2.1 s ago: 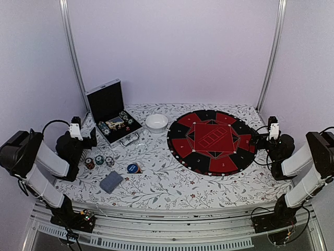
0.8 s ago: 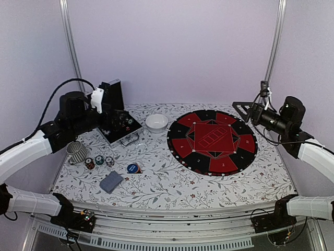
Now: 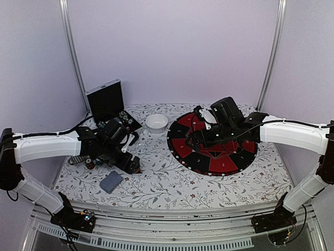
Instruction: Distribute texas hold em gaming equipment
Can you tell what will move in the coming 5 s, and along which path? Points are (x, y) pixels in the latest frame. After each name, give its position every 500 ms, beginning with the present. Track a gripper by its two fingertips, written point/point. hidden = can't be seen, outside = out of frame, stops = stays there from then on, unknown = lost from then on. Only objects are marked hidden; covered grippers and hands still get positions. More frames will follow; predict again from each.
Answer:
clear round dealer button: (140, 148) (140, 148) (140, 148) (140, 148) hidden hidden hidden hidden (169, 140) (173, 137) (172, 137)
robot's left gripper: (122, 158)/(139, 167) (125, 164)/(140, 170) (122, 158)/(137, 164) (116, 148)/(131, 152) (132, 141)/(148, 147) (136, 147)/(148, 153) (138, 148)/(147, 152) (141, 132)/(149, 139) (162, 131)/(168, 145) stops
robot's right gripper: (185, 143)/(203, 137) (186, 147)/(204, 140) (186, 149)/(204, 142) (187, 150)/(205, 143) (188, 152)/(206, 145) (189, 153)/(207, 146) (189, 153)/(207, 146) (186, 139)/(203, 135) (176, 132)/(181, 133) (169, 140)/(172, 141) (168, 136)/(169, 136)

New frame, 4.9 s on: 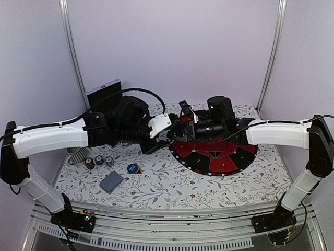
clear round dealer button: (172, 137) (173, 138) (221, 131) (245, 138) (247, 139) (245, 139) (245, 140) (245, 140) hidden hidden hidden
robot's left gripper: (163, 130)/(168, 144) (159, 125)/(170, 148) (161, 126)/(176, 143) (157, 134)/(175, 144) (161, 131)/(179, 142) (161, 132)/(180, 142) (162, 132)/(180, 142) (137, 138)/(157, 146) (116, 167)/(134, 172) (125, 163)/(139, 167) (126, 165)/(138, 168)
robot's right gripper: (167, 136)/(170, 137) (173, 137)/(174, 138) (220, 129)/(221, 130) (247, 136)/(248, 137) (248, 139)/(249, 140) (246, 137)/(249, 141) (254, 130)/(263, 138) (241, 118)/(255, 122) (212, 143)/(227, 142) (211, 144)/(226, 143) (211, 145)/(225, 144)

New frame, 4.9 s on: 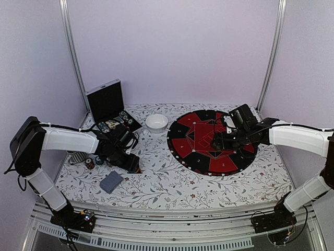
blue small blind button: (133, 168) hidden hidden hidden hidden (133, 173) (134, 172) (135, 169) (136, 167) (147, 163) (156, 160)
orange big blind button: (135, 168) (135, 168) (135, 168) (135, 169) (135, 170) (135, 171) (135, 171) (137, 168) (138, 166) (151, 162) (160, 159)
robot's left gripper: (126, 164)/(138, 168) (127, 165)/(137, 168) (127, 166)/(135, 169) (127, 166)/(137, 169) (128, 166)/(139, 170) (128, 168)/(138, 171) (130, 168)/(136, 171) (135, 165)/(137, 166) (135, 164)/(136, 165) (147, 160)/(148, 161) (156, 156)/(156, 157)
robot's right gripper: (211, 145)/(226, 144) (211, 145)/(225, 144) (211, 145)/(225, 144) (210, 146)/(225, 145) (210, 148)/(224, 147) (209, 148)/(224, 147) (209, 146)/(224, 146) (209, 146)/(224, 146) (198, 149)/(210, 147) (168, 161)/(173, 154) (163, 166)/(164, 157)

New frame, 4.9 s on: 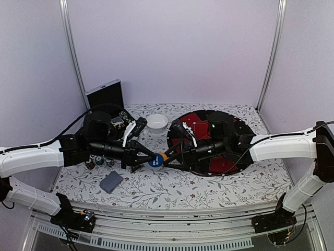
blue small blind button: (156, 161) (157, 160) (158, 160) (159, 159) (161, 160) (164, 170) (166, 181) (166, 182) (165, 180) (165, 178) (166, 176)
orange big blind button: (160, 159) (162, 158) (164, 158) (164, 157) (166, 158) (168, 170) (170, 181) (170, 182) (169, 180) (169, 178) (170, 176)
robot's left gripper: (155, 157)/(155, 158) (158, 155)/(158, 156) (157, 155)/(158, 161) (156, 158)/(157, 160) (158, 161)/(158, 162) (163, 178)/(163, 179) (163, 184)/(163, 184) (162, 179)/(162, 179) (162, 179)/(162, 179) (161, 179)/(162, 180) (163, 175)/(163, 176)
robot's right gripper: (164, 165)/(164, 156) (161, 162)/(161, 160) (162, 161)/(162, 160) (162, 160)/(162, 159) (164, 163)/(164, 162) (174, 180)/(174, 179) (175, 186)/(175, 185) (179, 182)/(180, 179) (171, 178)/(171, 177) (172, 178)/(172, 178) (175, 174)/(175, 174)

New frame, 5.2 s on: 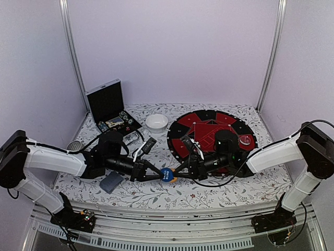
blue small blind button: (166, 175) (165, 183) (166, 185) (166, 185) (166, 185) (162, 179) (163, 164) (168, 151) (190, 158) (201, 162) (206, 165)
orange big blind button: (171, 175) (170, 184) (170, 185) (171, 185) (173, 185) (185, 173) (202, 153) (216, 141) (218, 138) (217, 136) (214, 135)
robot's left gripper: (163, 175)/(163, 176) (162, 184)/(163, 184) (162, 185)/(163, 185) (162, 185)/(162, 185) (161, 184)/(161, 184) (158, 182)/(158, 182) (155, 164)/(155, 164) (165, 151)/(165, 151) (195, 153)/(195, 153) (196, 155)/(199, 154) (190, 148)/(196, 148)
robot's right gripper: (174, 174)/(174, 173) (173, 182)/(173, 182) (173, 184)/(173, 183) (173, 184)/(173, 184) (177, 181)/(177, 181) (186, 174)/(186, 174) (210, 146)/(210, 146) (220, 140)/(221, 140) (222, 136)/(223, 136) (220, 138)/(221, 138) (218, 133)/(219, 133)

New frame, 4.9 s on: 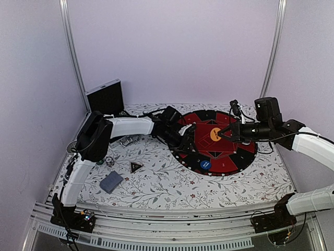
blue small blind button: (206, 165) (206, 165) (206, 165) (206, 165) (206, 165) (206, 165) (206, 165) (206, 165) (205, 164) (199, 161) (199, 161)
orange big blind button: (216, 134) (201, 139) (192, 139) (195, 129) (187, 121) (182, 128) (180, 130) stops
robot's left gripper: (191, 152)/(197, 152) (189, 128)/(189, 134) (190, 133)/(188, 137) (191, 134)/(191, 134) (183, 118)/(183, 118) (180, 129)/(180, 129) (178, 128)/(180, 129) (173, 125)/(181, 127) (171, 110)/(179, 112) (156, 108)/(165, 110) (132, 129)/(144, 133)
robot's right gripper: (219, 134)/(219, 134) (208, 137)/(209, 137) (196, 139)/(196, 138) (195, 137)/(198, 135) (210, 141)/(217, 141) (210, 157)/(218, 158) (209, 161)/(217, 161) (209, 164)/(217, 165) (211, 168)/(212, 168) (206, 164)/(206, 164) (207, 146)/(218, 145)

